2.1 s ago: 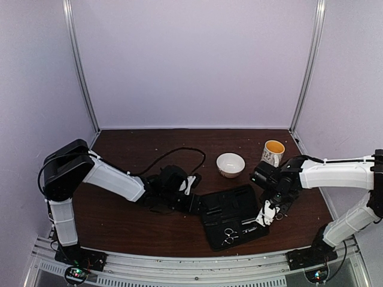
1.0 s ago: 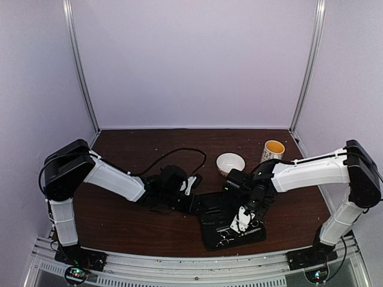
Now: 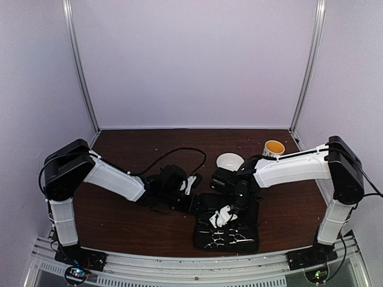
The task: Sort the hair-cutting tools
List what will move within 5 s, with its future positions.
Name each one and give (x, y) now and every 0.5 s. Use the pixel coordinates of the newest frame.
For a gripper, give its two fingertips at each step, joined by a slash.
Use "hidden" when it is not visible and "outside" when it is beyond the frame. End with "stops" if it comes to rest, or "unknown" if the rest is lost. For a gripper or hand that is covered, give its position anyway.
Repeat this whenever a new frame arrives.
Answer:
black zip case: (227, 223) (227, 223) (227, 223) (227, 223) (227, 223) (227, 223) (227, 224) (225, 228) (225, 230) stops
silver thinning scissors: (225, 242) (225, 242) (225, 242) (225, 242) (225, 242) (225, 242) (225, 242) (225, 247) (225, 249) stops
robot's left gripper: (202, 209)/(207, 210) (202, 209)/(207, 210) (202, 209)/(207, 210) (193, 197)/(202, 199) (166, 169)/(181, 176) (154, 166)/(169, 173) (152, 166)/(167, 173) (145, 164)/(158, 169) (149, 169)/(161, 174) (150, 166)/(162, 170) (161, 155)/(174, 159)
robot's right gripper: (234, 227)/(232, 225) (233, 231)/(230, 226) (232, 234)/(229, 228) (239, 208)/(236, 198) (245, 192)/(245, 185) (236, 197)/(236, 188) (234, 195)/(234, 192) (226, 203)/(226, 202) (241, 183)/(242, 174) (245, 188)/(246, 181) (242, 192)/(244, 185)

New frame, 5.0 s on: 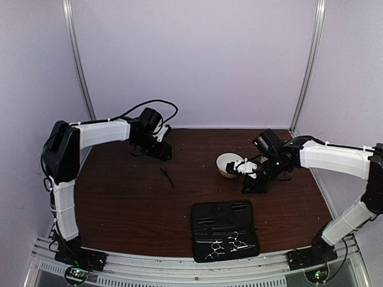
black hair clip: (167, 176) (167, 177) (167, 182) (172, 193) (172, 196) (172, 196) (172, 197) (174, 197) (172, 187) (187, 199) hidden
robot's left gripper: (159, 155)/(171, 159) (163, 164)/(175, 168) (160, 174)/(171, 177) (161, 194)/(171, 199) (156, 191)/(166, 196) (150, 191)/(160, 195) (155, 196)/(162, 198) (159, 200)/(162, 200) (153, 195)/(154, 195) (168, 200)/(169, 201) (183, 205)/(183, 206)
robot's right gripper: (242, 192)/(244, 184) (242, 193)/(243, 185) (242, 195)/(243, 188) (242, 198)/(242, 191) (241, 201)/(241, 194) (241, 202)/(241, 194) (242, 204)/(242, 197) (242, 206)/(242, 199) (242, 207)/(241, 199) (243, 200)/(243, 191) (253, 189)/(254, 181)

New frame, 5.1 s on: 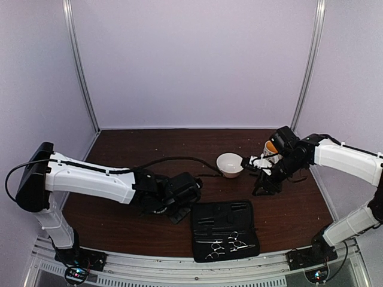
black hair clip: hidden hidden (204, 219) (204, 219) (207, 217) (212, 213) (219, 212) (222, 213) (222, 213) (222, 213) (215, 211)
robot's left gripper: (180, 206)/(181, 206) (179, 207)/(180, 208) (181, 211)/(181, 212) (181, 214)/(182, 215) (186, 219)/(186, 220) (197, 216)/(197, 216) (203, 217)/(203, 218) (207, 217)/(208, 217) (207, 216)/(208, 218) (204, 214)/(208, 218) (198, 207)/(205, 218)
robot's right gripper: (253, 194)/(255, 186) (252, 206)/(255, 199) (251, 209)/(254, 203) (251, 211)/(254, 205) (251, 214)/(253, 208) (250, 217)/(252, 211) (250, 218)/(252, 213) (251, 216)/(253, 210) (263, 209)/(265, 201) (264, 209)/(267, 200) (264, 212)/(267, 203)

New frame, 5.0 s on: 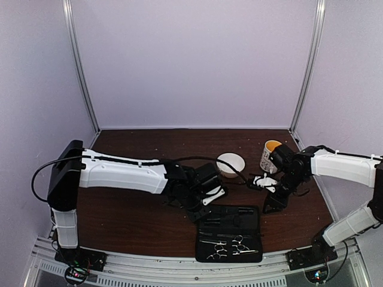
black hair clip: (215, 211) (214, 211) (217, 212) (222, 213) (224, 213) (228, 213) stops
robot's left gripper: (199, 207)/(205, 219) (201, 213)/(204, 219) (204, 214)/(208, 223) (211, 216)/(215, 225) (215, 215)/(218, 225) (226, 212)/(229, 222) (217, 202)/(220, 211) (207, 215)/(208, 216) (215, 216)/(215, 216) (202, 209)/(204, 215) (199, 146)/(207, 158)
robot's right gripper: (264, 212)/(267, 203) (263, 216)/(266, 207) (261, 221)/(263, 212) (257, 223)/(260, 215) (257, 223)/(260, 215) (257, 224)/(259, 216) (257, 224)/(259, 216) (257, 224)/(259, 216) (257, 224)/(259, 216) (262, 209)/(264, 200) (264, 181)/(267, 173)

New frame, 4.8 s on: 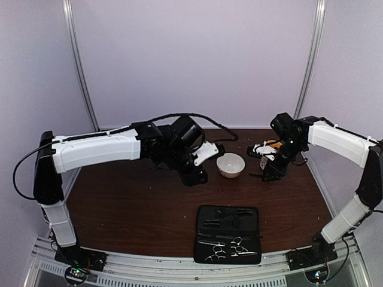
black hair clip: (262, 176) (262, 176) (262, 176) (262, 176) (262, 176) (261, 176) (262, 176) (269, 181) (271, 190) (268, 197) (267, 197)
robot's left gripper: (200, 170)/(206, 182) (194, 142)/(204, 153) (192, 141)/(201, 152) (192, 141)/(201, 153) (193, 142)/(202, 154) (193, 143)/(203, 154) (194, 145)/(203, 156) (195, 147)/(204, 158) (198, 163)/(207, 174) (205, 198)/(210, 207) (205, 203)/(208, 208)
robot's right gripper: (264, 181)/(267, 172) (267, 180)/(270, 173) (268, 178)/(271, 172) (272, 176)/(275, 172) (273, 178)/(276, 175) (273, 179)/(276, 175) (273, 182)/(275, 180) (281, 181)/(281, 181) (286, 197)/(286, 196) (284, 196)/(284, 196) (283, 197)/(283, 196)

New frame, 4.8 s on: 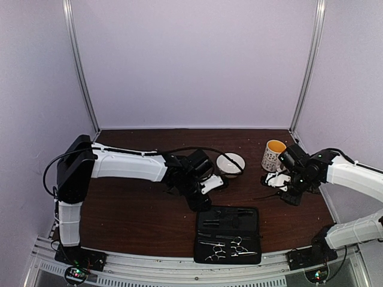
black zip case: (228, 235) (227, 234) (216, 225) (216, 225) (216, 225) (216, 225) (217, 225) (218, 225) stops
silver cutting scissors: (224, 243) (224, 243) (216, 233) stops
silver thinning scissors: (226, 254) (226, 254) (219, 242) stops
black hair clip: (228, 213) (227, 212) (212, 204) (211, 204) (211, 204) (212, 204) (213, 204) (214, 204) stops
black hair clip: (267, 197) (266, 198) (253, 203) (241, 205) (235, 206) (229, 209) (223, 212) stops
robot's left gripper: (205, 202)/(209, 210) (206, 205)/(206, 205) (189, 200)/(189, 201) (172, 195)/(179, 201) (173, 221)/(174, 221) (183, 228)/(184, 228) (185, 228)/(185, 228) (185, 228)/(185, 228) (186, 228)/(186, 228) stops
robot's right gripper: (283, 197)/(284, 196) (282, 198)/(282, 197) (267, 201)/(267, 200) (256, 201)/(256, 201) (253, 200)/(253, 199) (245, 204)/(245, 204) (238, 210)/(238, 210) (238, 213)/(238, 213) (241, 212)/(241, 212) (239, 215)/(239, 214) (241, 220)/(241, 217)

